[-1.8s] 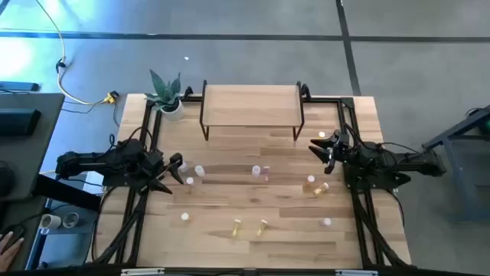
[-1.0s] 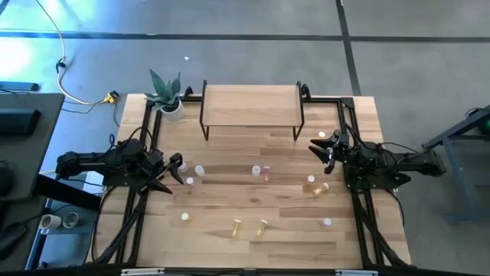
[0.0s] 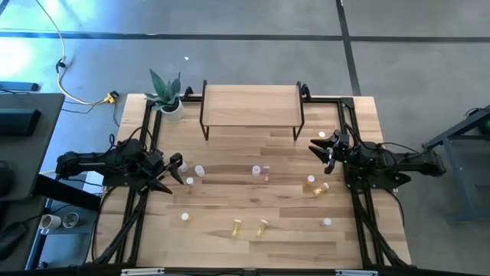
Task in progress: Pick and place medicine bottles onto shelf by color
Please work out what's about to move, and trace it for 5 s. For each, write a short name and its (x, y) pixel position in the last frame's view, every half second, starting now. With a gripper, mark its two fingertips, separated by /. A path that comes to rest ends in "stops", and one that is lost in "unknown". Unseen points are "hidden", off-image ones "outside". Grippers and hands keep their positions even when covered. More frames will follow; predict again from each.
robot's left gripper: (183, 185)/(173, 194) (183, 185)/(173, 194) (183, 185)/(173, 194) (185, 183)/(177, 188) (194, 159)/(190, 164) (190, 141)/(186, 147) (191, 141)/(188, 152) (195, 149)/(196, 162) (197, 157)/(198, 169) (196, 162)/(198, 173) (200, 165)/(201, 177)

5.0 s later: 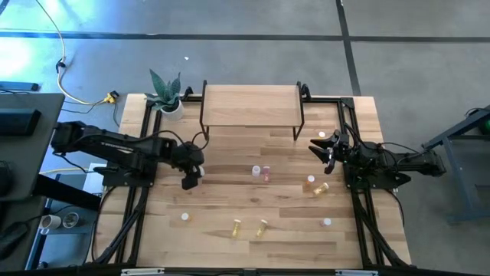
white medicine bottle: (200, 171) (200, 171) (205, 168) (211, 148) (213, 102) (211, 76) hidden hidden hidden (215, 92) (215, 92)
robot's left gripper: (200, 165)/(201, 177) (199, 167)/(201, 176) (200, 169)/(201, 175) (211, 146)/(213, 152) (207, 84)/(212, 90) (212, 81)/(218, 84) (213, 89)/(218, 92) (211, 89)/(216, 92) (211, 89)/(218, 93) (213, 85)/(221, 90) (216, 66)/(223, 73)

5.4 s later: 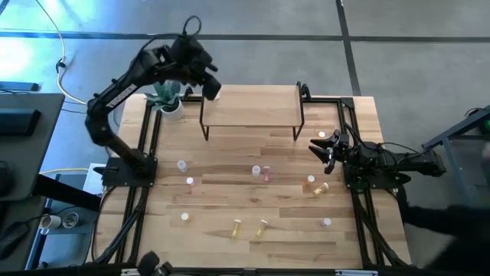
robot's left gripper: (211, 79)/(218, 86) (220, 112)/(226, 119) (225, 134)/(231, 140) (226, 142)/(231, 149) (216, 127)/(218, 136) (209, 127)/(210, 137) stops
robot's right gripper: (308, 146)/(310, 141) (309, 145)/(310, 140) (315, 138)/(315, 133) (329, 122)/(332, 119) (338, 117)/(344, 116) (348, 106)/(358, 108) (340, 113)/(351, 114) (336, 114)/(346, 114) (337, 120)/(346, 121) (322, 130)/(330, 131) (320, 132)/(329, 132)

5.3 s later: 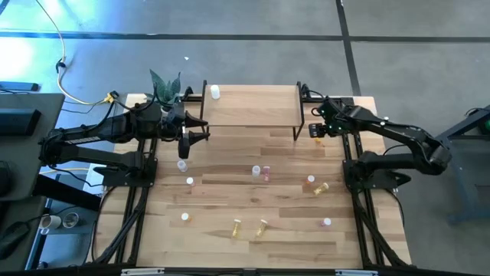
orange medicine bottle: (321, 137) (321, 137) (321, 137) (322, 139) (323, 134) hidden hidden hidden hidden (286, 94) (286, 94)
robot's left gripper: (208, 124)/(210, 134) (208, 124)/(210, 134) (208, 123)/(210, 133) (208, 123)/(210, 133) (207, 121)/(210, 132) (205, 113)/(209, 123) (203, 109)/(208, 118) stops
robot's right gripper: (318, 133)/(327, 132) (317, 134)/(326, 132) (319, 135)/(325, 134) (319, 137)/(324, 136) (322, 139)/(327, 138) (325, 113)/(330, 112) (317, 87)/(322, 85) (298, 80)/(302, 77) (288, 91)/(291, 87) (283, 94)/(287, 91) (284, 94)/(287, 90)

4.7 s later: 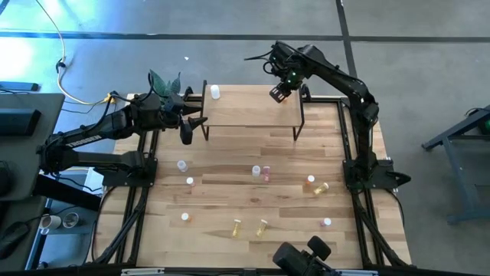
pink medicine bottle: (191, 183) (191, 183) (191, 183) (191, 183) (191, 183) (191, 183) (191, 183) (192, 184) (192, 194) (192, 200) (192, 200)
robot's left gripper: (203, 109)/(208, 118) (204, 110)/(208, 119) (203, 112)/(207, 121) (203, 113)/(207, 122) (192, 130)/(195, 139) (190, 159)/(191, 169) (187, 173)/(188, 183) (188, 177)/(190, 187) (190, 177)/(192, 186) (186, 175)/(191, 184) (178, 158)/(185, 165)
robot's right gripper: (283, 94)/(287, 91) (284, 93)/(287, 90) (282, 94)/(288, 88) (280, 86)/(286, 80) (285, 77)/(292, 72) (295, 80)/(303, 74) (294, 82)/(302, 76) stops

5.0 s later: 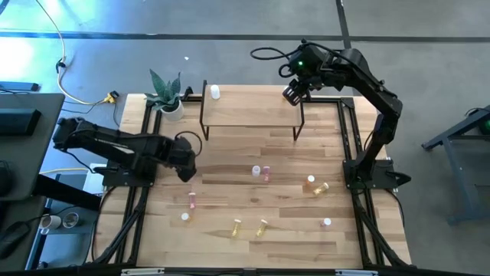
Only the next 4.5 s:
robot's left gripper: (178, 158)/(185, 165) (175, 159)/(184, 164) (175, 160)/(184, 165) (175, 161)/(184, 166) (178, 163)/(186, 168) (178, 164)/(186, 168) (180, 166)/(185, 170) (195, 146)/(199, 152) (198, 104)/(202, 110) (201, 95)/(205, 100)

